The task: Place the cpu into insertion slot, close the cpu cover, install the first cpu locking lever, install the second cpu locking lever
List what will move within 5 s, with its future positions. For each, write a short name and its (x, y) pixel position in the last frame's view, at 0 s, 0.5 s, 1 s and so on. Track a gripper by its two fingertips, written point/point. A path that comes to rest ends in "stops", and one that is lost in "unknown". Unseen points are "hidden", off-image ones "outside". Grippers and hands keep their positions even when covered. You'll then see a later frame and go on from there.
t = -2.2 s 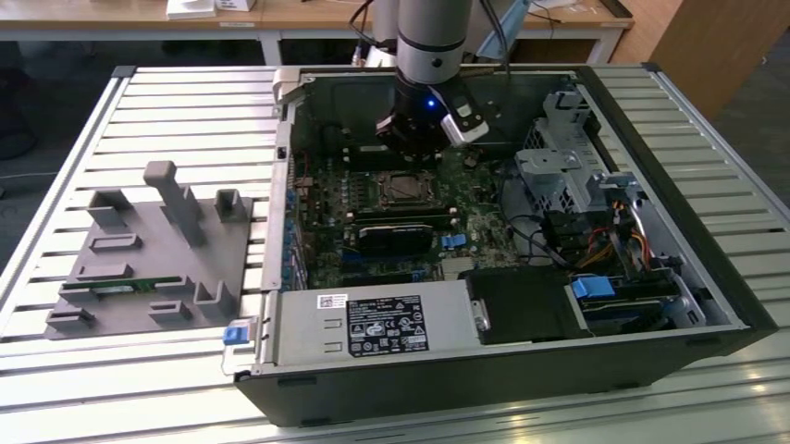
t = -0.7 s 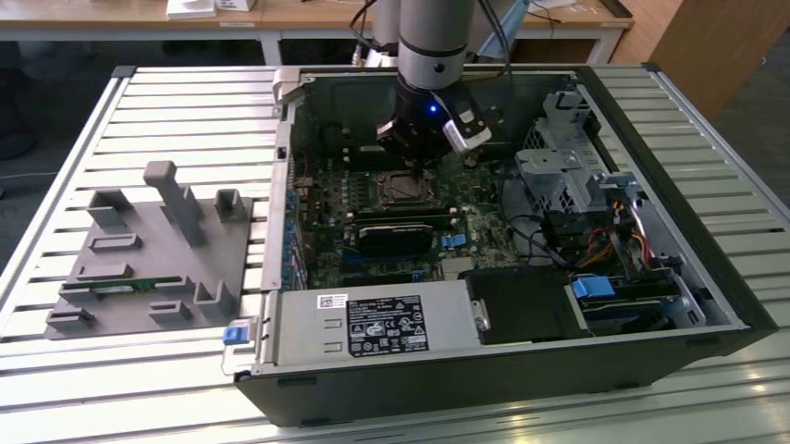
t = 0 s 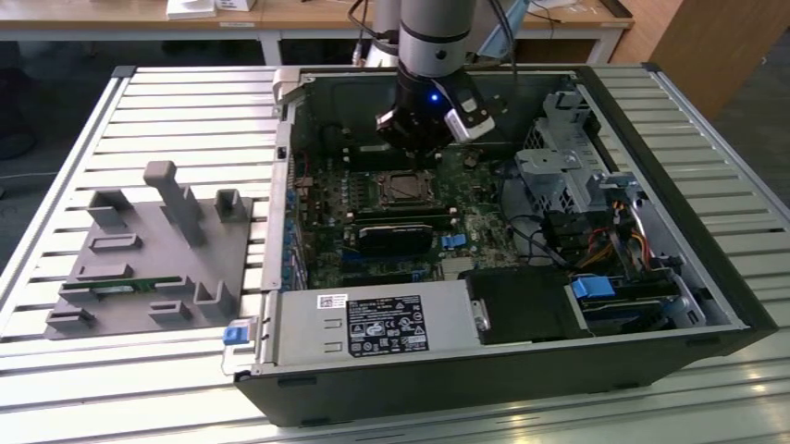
gripper: (416, 173)/(416, 173) (417, 175)/(416, 175) (418, 180)/(417, 180) (419, 186)/(418, 186) (419, 188)/(419, 188) (421, 193)/(420, 193) (422, 199)/(421, 199) (416, 200)/(416, 200) (407, 201)/(406, 201) (400, 202)/(400, 202) (399, 205)/(399, 205)

